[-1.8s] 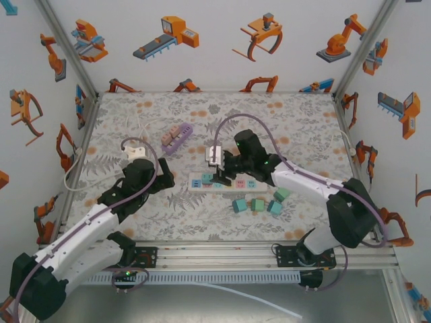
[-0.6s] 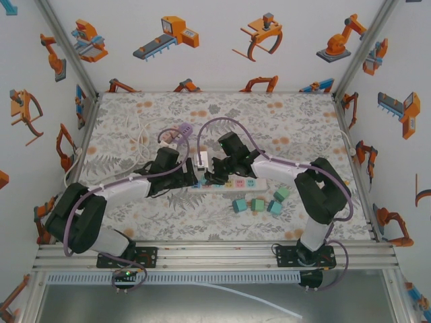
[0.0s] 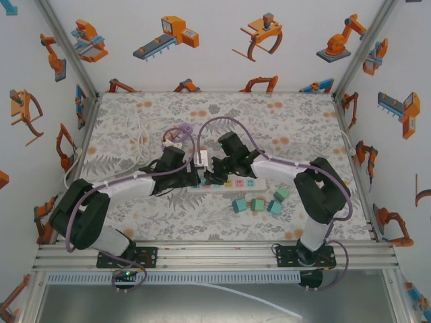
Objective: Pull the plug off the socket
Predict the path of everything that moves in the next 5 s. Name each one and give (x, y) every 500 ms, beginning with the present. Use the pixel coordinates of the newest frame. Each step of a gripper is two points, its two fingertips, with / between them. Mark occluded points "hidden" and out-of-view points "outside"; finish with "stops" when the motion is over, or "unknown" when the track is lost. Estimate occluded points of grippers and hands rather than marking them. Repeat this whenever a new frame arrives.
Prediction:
teal cube plug: (208, 178) (208, 178) (206, 176) (207, 173) (211, 183) (214, 197) (218, 205) stops
robot's left gripper: (182, 173)/(198, 172) (182, 171)/(198, 169) (182, 170)/(197, 168) (179, 171)/(195, 170) (176, 160)/(193, 164) (178, 166)/(195, 177) (163, 164)/(186, 170) (141, 165)/(165, 160) (128, 144)/(151, 135) (162, 117)/(183, 120) (176, 129)/(192, 136)
robot's right gripper: (199, 180)/(199, 173) (199, 179)/(199, 172) (200, 177)/(200, 170) (201, 170)/(203, 163) (220, 164)/(225, 163) (218, 187)/(223, 188) (218, 191)/(226, 192) (224, 182)/(237, 180) (218, 153)/(236, 143) (229, 166)/(246, 153) (237, 171)/(255, 158)

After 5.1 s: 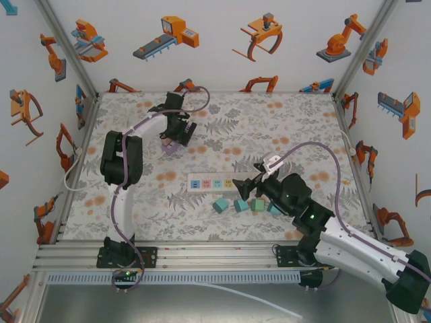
purple power strip: (177, 139) (191, 145) (230, 162) stops
pink cube plug: (166, 139) (178, 144) hidden hidden (218, 155) stops
robot's left gripper: (177, 130)/(191, 136) (195, 137)/(202, 143) (237, 156)/(238, 166) (239, 149)/(240, 166) (224, 122)/(235, 140) (180, 129)/(197, 128) (187, 151)/(201, 146) (197, 153)/(209, 149) stops
robot's right gripper: (237, 171)/(255, 159) (238, 171)/(256, 159) (246, 172)/(265, 160) (251, 171)/(271, 160) (247, 164)/(264, 149) (238, 147)/(243, 131) (230, 153)/(230, 139) (227, 158)/(226, 149) (226, 157)/(225, 150) (224, 154)/(224, 147) (225, 154)/(225, 147)

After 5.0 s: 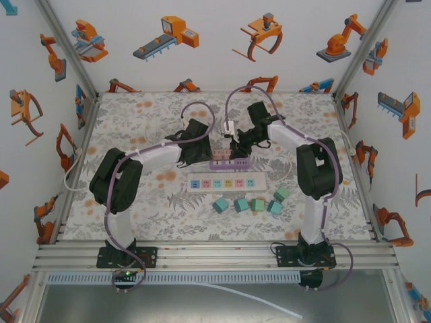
pink cube plug: (229, 154) (230, 153) (231, 155) (232, 155) (235, 147) (242, 140) (258, 155) (259, 195) (257, 217) (259, 222) (260, 223)
robot's left gripper: (198, 152)/(210, 150) (198, 152)/(210, 150) (200, 153)/(212, 151) (202, 154)/(214, 153) (202, 155)/(214, 153) (199, 161)/(212, 161) (203, 153)/(216, 161) (216, 184)/(225, 204) (210, 189)/(222, 209) (208, 187)/(222, 206) (202, 182)/(218, 200)
robot's right gripper: (225, 153)/(225, 147) (226, 151)/(226, 145) (227, 156)/(227, 150) (226, 153)/(227, 146) (227, 147)/(228, 140) (241, 129)/(247, 125) (267, 145)/(272, 147) (267, 185)/(272, 189) (262, 208)/(266, 213) (263, 209)/(270, 216) (270, 199)/(279, 206)

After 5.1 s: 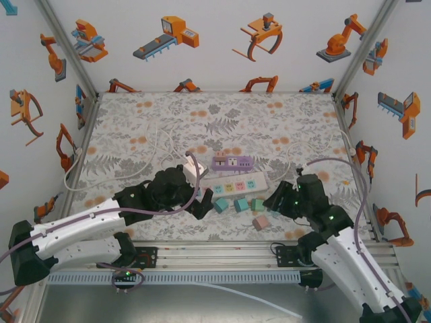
pink cube plug: (220, 157) (220, 157) (220, 157) (220, 157) (220, 157) (219, 156) (218, 150) (218, 142) (226, 139) (236, 173) (235, 213)
robot's left gripper: (199, 179)/(217, 196) (177, 163)/(200, 164) (177, 153)/(199, 147) (186, 151)/(207, 146) (192, 156)/(210, 153) (196, 157)/(212, 153) (196, 156)/(211, 153) (196, 155)/(211, 153) (196, 139)/(213, 142) (207, 174)/(220, 194) (214, 206)/(221, 234)
robot's right gripper: (271, 192)/(280, 197) (250, 160)/(261, 151) (226, 157)/(227, 142) (218, 155)/(218, 143) (218, 156)/(218, 150) (217, 155)/(217, 149) (216, 152)/(216, 146) (216, 142)/(216, 136) (226, 125)/(230, 120) (238, 164)/(242, 161) (231, 209)/(235, 206)

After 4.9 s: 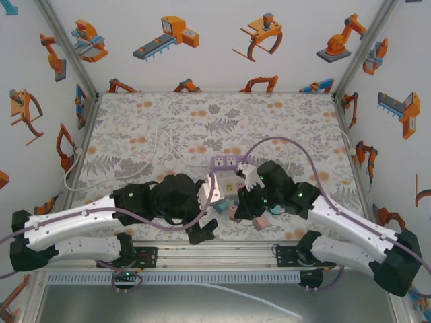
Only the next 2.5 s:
robot's left gripper: (215, 204)/(222, 231) (211, 205)/(219, 233) (208, 198)/(218, 225) (191, 182)/(209, 204) (126, 168)/(154, 168) (107, 169)/(132, 163)
robot's right gripper: (232, 204)/(236, 201) (232, 209)/(237, 206) (235, 208)/(243, 204) (244, 181)/(263, 174) (300, 153)/(323, 158) (295, 153)/(318, 157)

